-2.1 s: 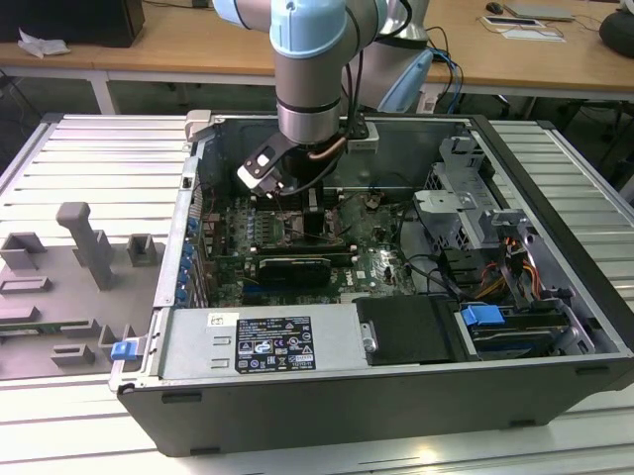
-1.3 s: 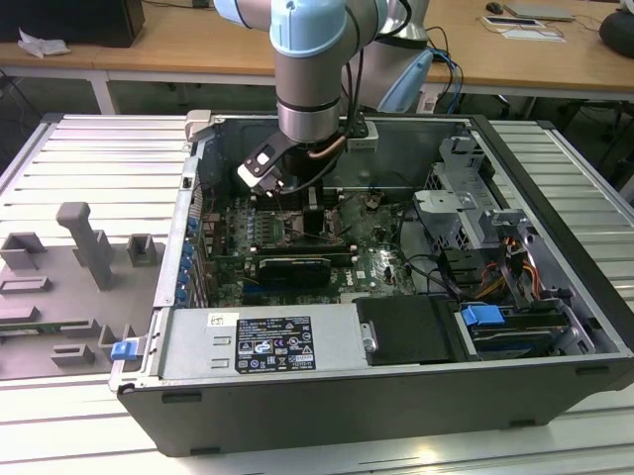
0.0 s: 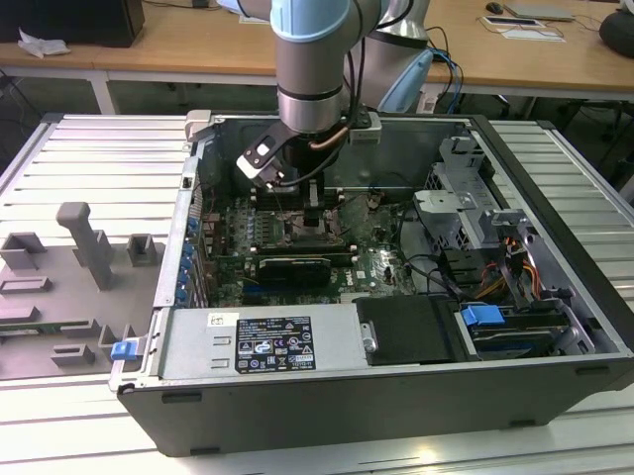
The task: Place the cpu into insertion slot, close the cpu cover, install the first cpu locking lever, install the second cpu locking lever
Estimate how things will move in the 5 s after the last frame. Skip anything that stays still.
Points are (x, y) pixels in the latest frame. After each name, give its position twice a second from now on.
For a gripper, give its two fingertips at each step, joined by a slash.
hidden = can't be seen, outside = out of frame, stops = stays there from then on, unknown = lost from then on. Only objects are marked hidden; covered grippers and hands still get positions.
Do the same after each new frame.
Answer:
gripper: (312, 226)/(311, 223) (311, 223)/(311, 223) (312, 221)/(312, 221) (312, 218)/(312, 217) (313, 211)/(313, 210) (316, 202)/(316, 202) (330, 202)/(330, 202) (339, 203)/(339, 202) (348, 203)/(348, 203) (354, 204)/(354, 203) (360, 204)/(360, 204)

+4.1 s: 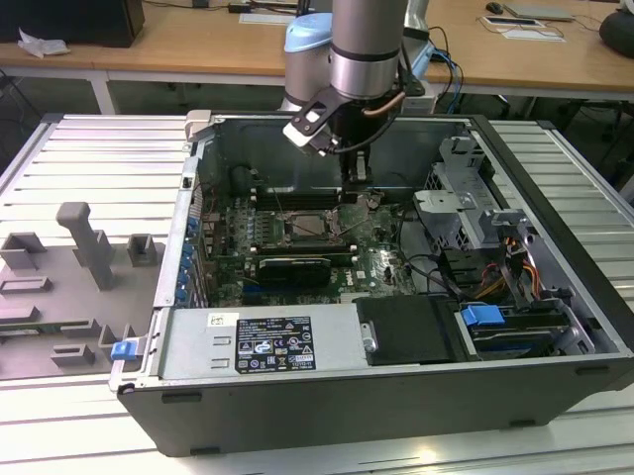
metal CPU cover frame: (352, 214) (352, 214) (352, 214) (352, 214) (352, 214) (352, 214) (351, 214) (348, 212) (344, 211) (340, 210) (336, 209)
gripper: (349, 203)/(349, 203) (355, 204)/(355, 203) (361, 204)/(361, 204) (368, 204)/(368, 204) (372, 204)/(372, 204) (378, 205)/(378, 204) (378, 208)/(378, 208) (372, 209)/(372, 209) (365, 209)/(365, 209) (358, 209)/(358, 209) (350, 210)/(350, 210)

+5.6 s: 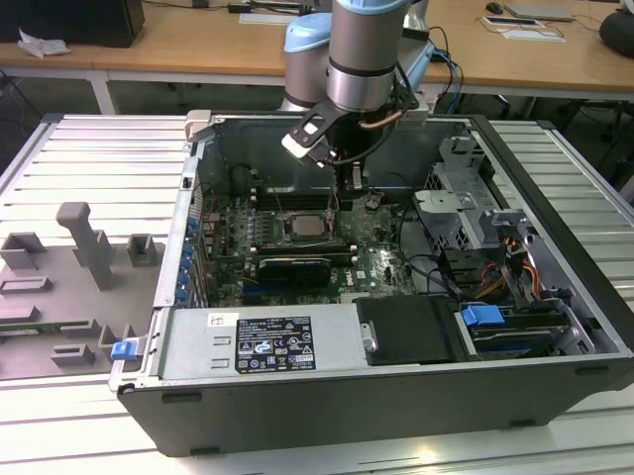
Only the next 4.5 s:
metal CPU cover frame: (332, 209) (327, 211) (323, 212) (318, 214) (314, 217) (311, 220) (309, 224) stops
gripper: (343, 211)/(343, 210) (337, 212)/(337, 212) (334, 214)/(333, 214) (320, 217)/(320, 217) (310, 219)/(310, 218) (305, 221)/(305, 221) (300, 224)/(300, 224) (298, 228)/(298, 227) (298, 223)/(298, 223) (303, 223)/(303, 222)

